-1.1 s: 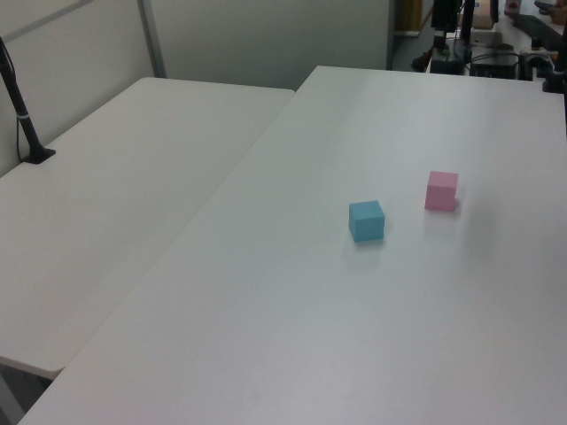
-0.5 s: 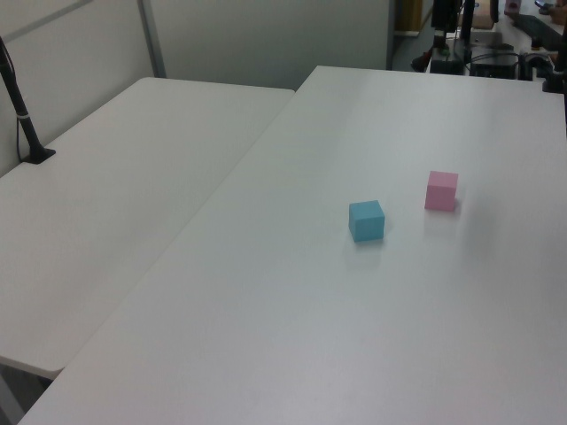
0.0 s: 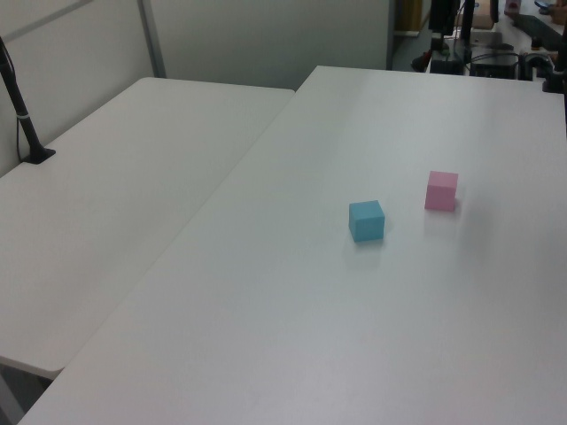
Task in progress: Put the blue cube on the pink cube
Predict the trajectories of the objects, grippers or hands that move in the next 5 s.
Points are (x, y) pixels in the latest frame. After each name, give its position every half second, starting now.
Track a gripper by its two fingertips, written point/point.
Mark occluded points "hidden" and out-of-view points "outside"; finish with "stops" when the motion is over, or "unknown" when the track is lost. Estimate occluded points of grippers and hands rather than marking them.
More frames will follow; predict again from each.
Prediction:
blue cube: (367, 220) (367, 220) (367, 220) (367, 220) (367, 220) (367, 220) (369, 210) (399, 185) (432, 163) (446, 159) (449, 162)
robot gripper: (436, 50)/(439, 33) (426, 77)/(427, 57) (413, 126)/(408, 105) (389, 179)/(384, 154) (379, 207)/(375, 183) (374, 224)/(371, 201) (375, 216)/(372, 197) (404, 189)/(401, 172) (436, 166)/(433, 150) (450, 162)/(446, 147) (453, 165)/(448, 148)

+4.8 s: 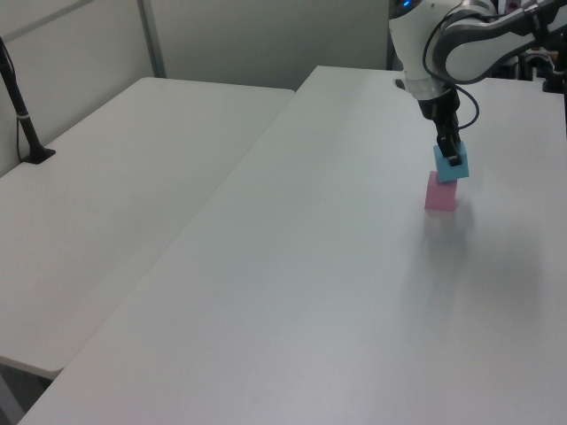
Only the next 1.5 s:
robot gripper: (455, 165)/(451, 149) (449, 166)/(444, 147) (445, 144)/(440, 124) (445, 85)/(440, 66)

